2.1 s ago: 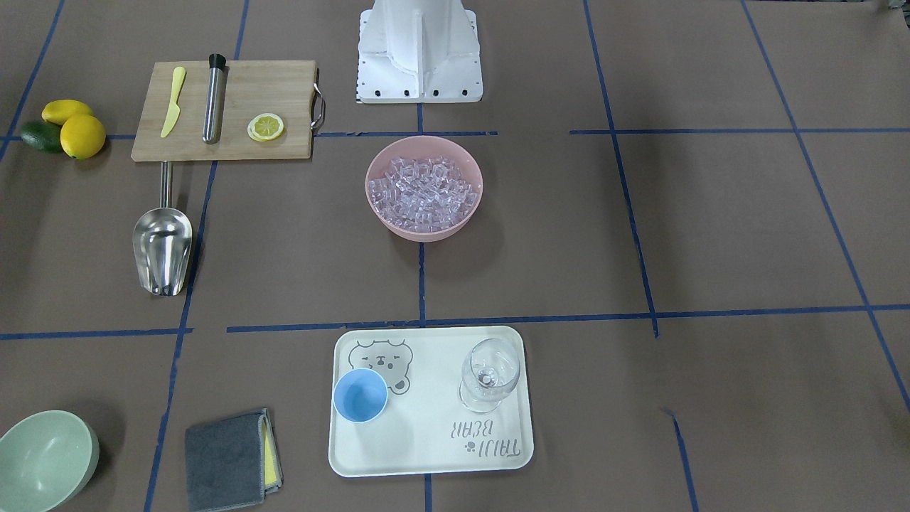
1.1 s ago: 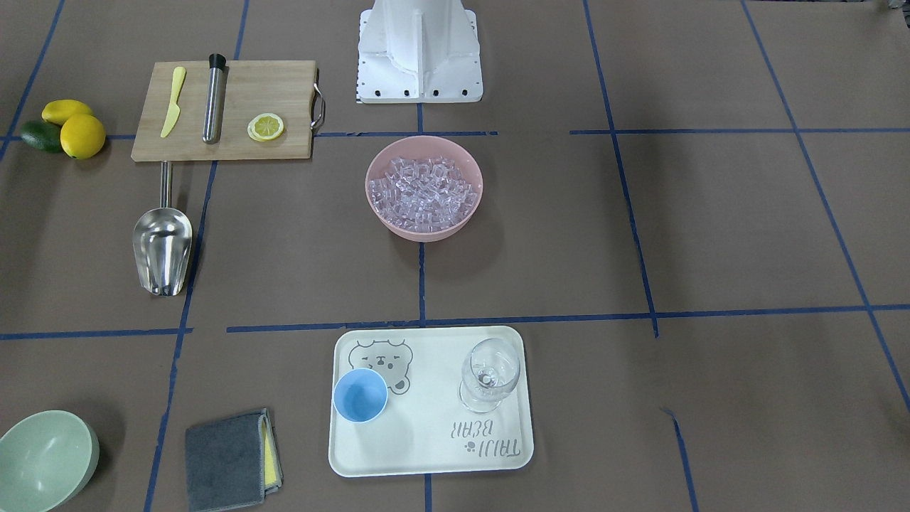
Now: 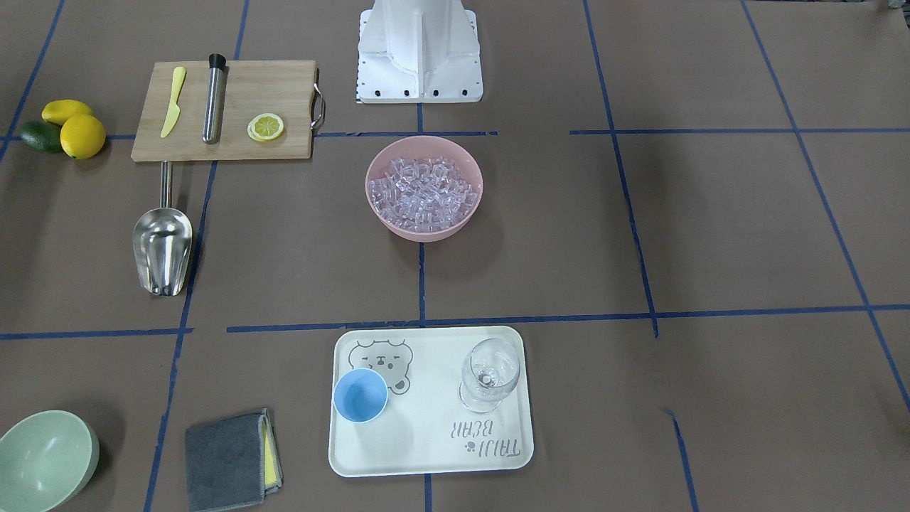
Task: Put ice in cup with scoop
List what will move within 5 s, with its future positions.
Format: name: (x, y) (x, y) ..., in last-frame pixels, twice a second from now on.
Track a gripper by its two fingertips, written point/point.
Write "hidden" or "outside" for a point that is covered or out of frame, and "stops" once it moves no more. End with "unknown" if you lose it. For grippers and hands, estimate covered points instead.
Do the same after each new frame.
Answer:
robot's left gripper: outside outside/(862, 224) (770, 274)/(726, 230) (618, 270)/(591, 227) (520, 233)/(506, 193) (499, 226)/(490, 186) (490, 225)/(482, 187) (476, 223)/(469, 185) stops
robot's right gripper: outside outside outside outside outside outside outside outside outside (1, 190)/outside (109, 180)/(53, 190)

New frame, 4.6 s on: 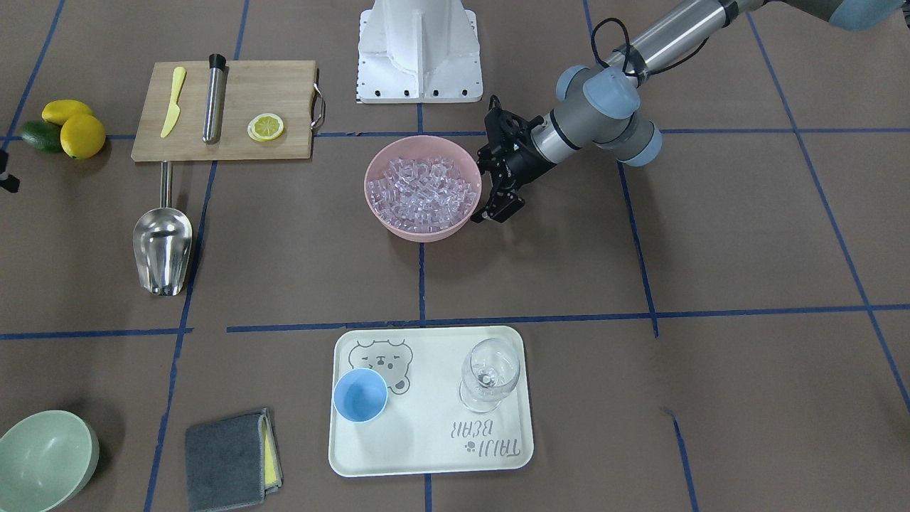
metal scoop: (162, 240) (162, 240) (162, 240) (162, 240) (162, 240) (166, 234) (170, 228) (186, 221) (216, 213) (246, 206) (301, 166)
robot's right gripper: (15, 188)/outside (118, 180)/(63, 189) (176, 174)/(126, 180) (190, 172)/(143, 177) (187, 175)/(159, 178) (179, 176)/(167, 177) (176, 167)/(164, 171) (161, 164)/(149, 171) (175, 166)/(163, 173) (199, 153)/(187, 161) (256, 97)/(244, 104)

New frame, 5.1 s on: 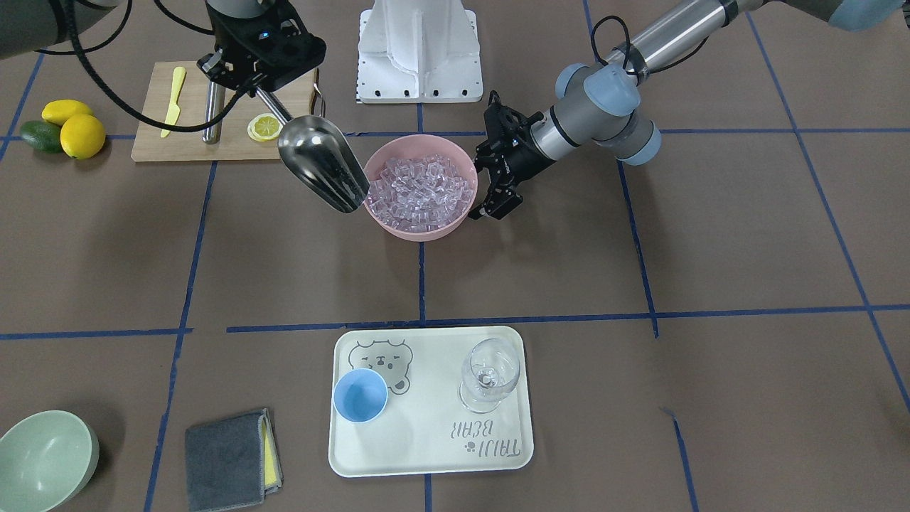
metal scoop: (316, 155) (336, 146) (356, 136) (373, 129) (377, 133) (381, 137) (385, 141) (392, 160) (390, 166) (387, 171) (384, 175)
robot's right gripper: (263, 86)/(251, 93) (293, 52)/(281, 59) (313, 44)/(302, 50) (331, 49)/(321, 55) (333, 54)/(323, 60) (336, 56)/(327, 62) (340, 73)/(331, 80) (340, 101)/(331, 108) (333, 122)/(325, 129) (318, 126)/(310, 134) (322, 134)/(314, 142)

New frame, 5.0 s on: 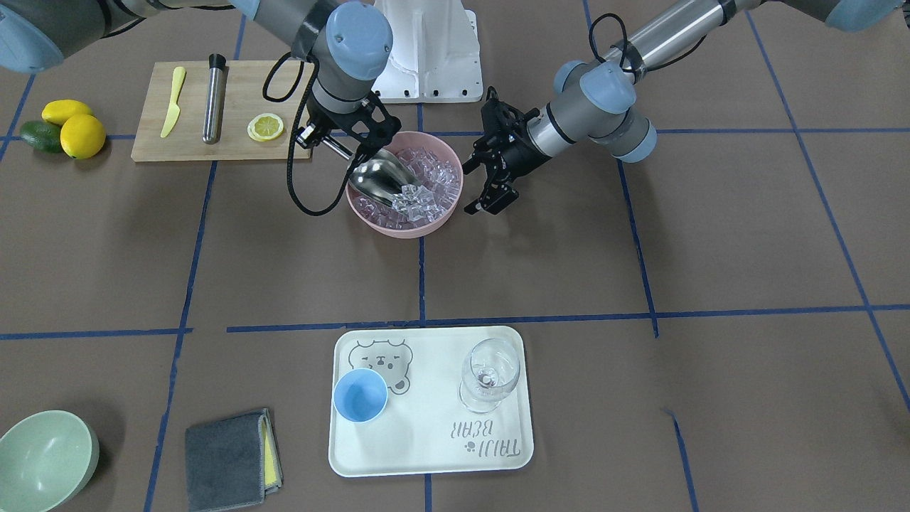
metal scoop: (384, 175) (375, 172) (366, 169) (356, 189) (344, 237) (331, 284) (325, 314) (321, 335) (321, 329) (320, 323) (318, 332)
clear ice cubes: (411, 201) (401, 196) (391, 192) (378, 211) (361, 262) (343, 312) (336, 340) (331, 359) (330, 352) (329, 345) (331, 358)
robot's right gripper: (322, 134)/(314, 141) (324, 135)/(316, 143) (321, 127)/(313, 135) (300, 124)/(289, 131) (299, 147)/(286, 153) (304, 195)/(290, 200) (296, 233)/(282, 238) (296, 244)/(282, 250) (295, 233)/(281, 238) (283, 217)/(268, 222) (283, 215)/(268, 221)

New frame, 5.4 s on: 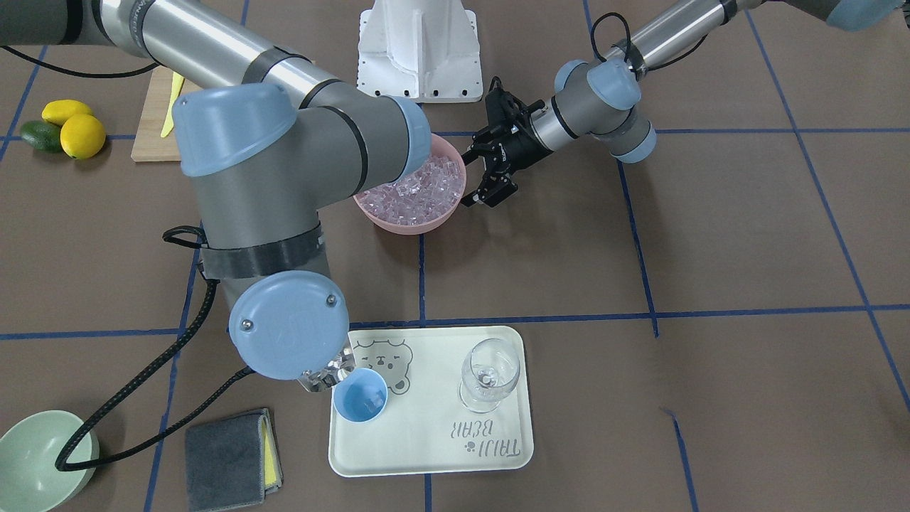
metal scoop: (316, 340) (321, 343) (325, 345) (263, 315) (200, 284) (148, 256) (145, 241) (143, 225) (148, 223) (158, 230) (167, 235)
clear ice cubes: (334, 370) (348, 380) (361, 390) stops
robot's right gripper: (265, 226)/(249, 233) (262, 230)/(246, 238) (264, 231)/(249, 239) (267, 229)/(252, 237) (223, 216)/(207, 223) (152, 152)/(135, 154) (137, 134)/(122, 133) (159, 144)/(145, 144) (172, 150)/(159, 149) (179, 164)/(167, 164) (185, 170)/(173, 171)

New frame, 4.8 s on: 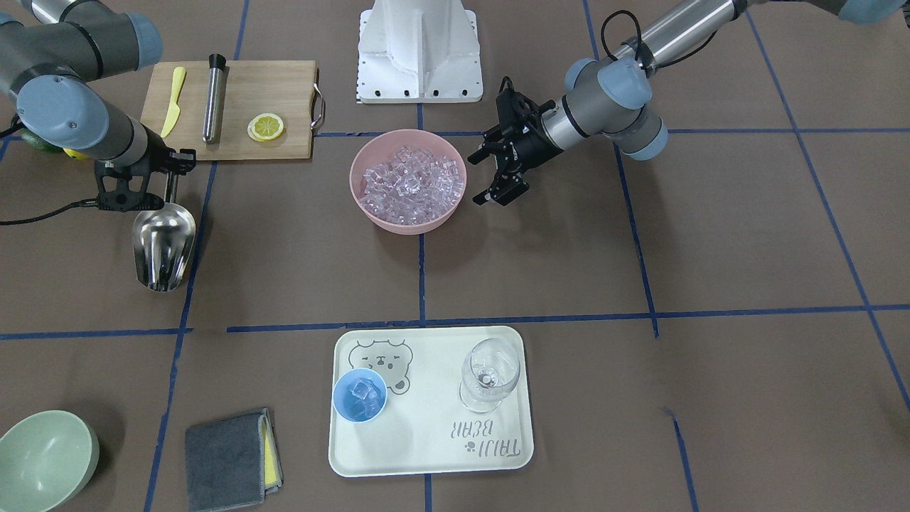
robot's left gripper: (474, 202)/(468, 165) (474, 202)/(469, 165) (474, 202)/(469, 165) (475, 203)/(470, 165) (508, 215)/(501, 176) (577, 249)/(563, 205) (637, 281)/(612, 237) (728, 322)/(685, 280) (818, 335)/(760, 298) outside/(866, 301) outside
robot's right gripper: (184, 170)/(172, 170) (188, 171)/(176, 171) (202, 171)/(168, 171) (188, 184)/(133, 186) (51, 216)/outside outside outside outside stops

